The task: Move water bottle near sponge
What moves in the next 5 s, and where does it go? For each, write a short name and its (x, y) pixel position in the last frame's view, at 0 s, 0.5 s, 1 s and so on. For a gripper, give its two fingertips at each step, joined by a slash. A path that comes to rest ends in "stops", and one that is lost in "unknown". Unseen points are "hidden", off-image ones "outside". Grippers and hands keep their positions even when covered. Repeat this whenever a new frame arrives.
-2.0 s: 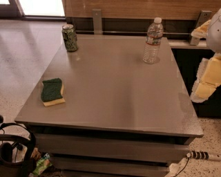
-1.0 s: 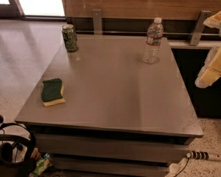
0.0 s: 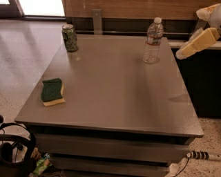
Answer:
robot gripper: (179, 55)/(198, 13) (177, 55)/(196, 15) (172, 55)/(192, 21) (169, 56)/(190, 25) (163, 57)/(185, 30) (156, 59)/(176, 36) (150, 59)/(169, 38) (148, 55)/(164, 36) (145, 52)/(160, 34) (145, 47)/(152, 37) (144, 46)/(148, 38)

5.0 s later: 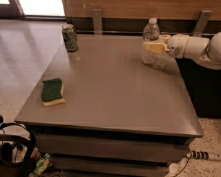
clear water bottle: (150, 43) (149, 42) (148, 41) (148, 35) (145, 35) (135, 47) (125, 58) (117, 64) (112, 66) (101, 71) (91, 75)
robot gripper: (144, 46)/(148, 38) (143, 45)/(147, 38) (142, 43)/(146, 36) (141, 38)/(145, 31) (137, 40)/(142, 32) (128, 51)/(132, 42) (118, 63)/(122, 52) (110, 69)/(114, 57) (104, 72)/(109, 59) (94, 77)/(98, 64) (83, 82)/(88, 69)

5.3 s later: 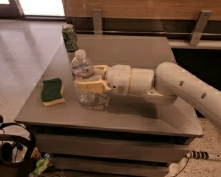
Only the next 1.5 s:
clear water bottle: (84, 78) (82, 79) (81, 80) (79, 81)
robot gripper: (76, 85)/(80, 72) (74, 86)/(79, 73) (72, 87)/(77, 73) (71, 87)/(76, 74)

